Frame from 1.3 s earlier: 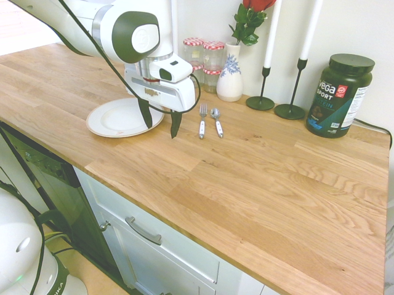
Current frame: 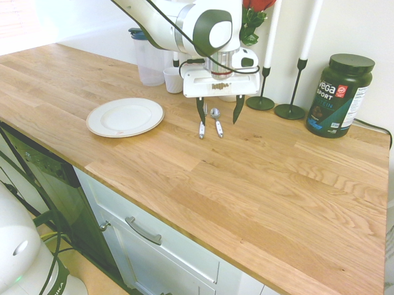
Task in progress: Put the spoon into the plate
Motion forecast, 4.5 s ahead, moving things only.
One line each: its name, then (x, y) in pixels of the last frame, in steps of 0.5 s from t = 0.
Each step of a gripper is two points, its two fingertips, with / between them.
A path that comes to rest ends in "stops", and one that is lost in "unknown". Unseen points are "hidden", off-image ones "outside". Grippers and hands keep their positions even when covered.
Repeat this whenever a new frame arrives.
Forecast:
white-handled metal spoon: (217, 122) (217, 122) (217, 122) (218, 122) (220, 122) (223, 116) (205, 99) (156, 101) (127, 112) (126, 116)
gripper: (234, 122)/(207, 123) (237, 126)/(212, 127) (236, 124)/(211, 125) (233, 126)/(215, 126) (228, 128)/(219, 128) (224, 126)/(223, 126) (216, 97)/(215, 97) (145, 105)/(144, 105) (121, 117)/(120, 116) (119, 119)/(118, 119)

